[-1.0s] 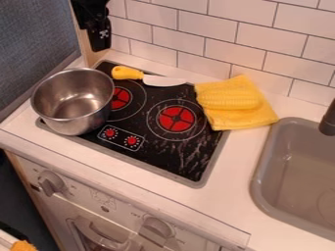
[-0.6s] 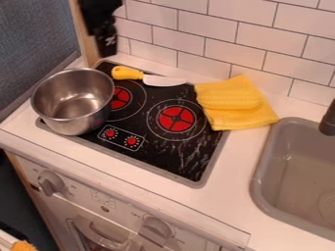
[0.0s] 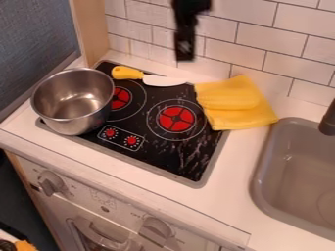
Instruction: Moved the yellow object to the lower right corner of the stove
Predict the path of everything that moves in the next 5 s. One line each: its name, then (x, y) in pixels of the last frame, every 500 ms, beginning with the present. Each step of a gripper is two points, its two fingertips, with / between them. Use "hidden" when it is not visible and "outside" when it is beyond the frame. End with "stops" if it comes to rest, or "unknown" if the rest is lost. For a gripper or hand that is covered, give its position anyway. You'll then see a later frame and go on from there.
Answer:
yellow toy corn cob: (229, 100) (229, 100) (229, 100) (230, 93) (231, 87) (232, 81) (215, 104) (194, 134) (181, 154) (181, 159) (182, 164)
black robot gripper: (185, 59)/(188, 41) (208, 92)/(220, 72) (222, 110)/(237, 87) (225, 104)/(238, 83) (227, 99)/(238, 79) (229, 93)/(239, 75) (211, 117)/(222, 99) (188, 149)/(200, 130) (174, 171)/(188, 150) (173, 177)/(190, 153) (172, 184)/(192, 157)

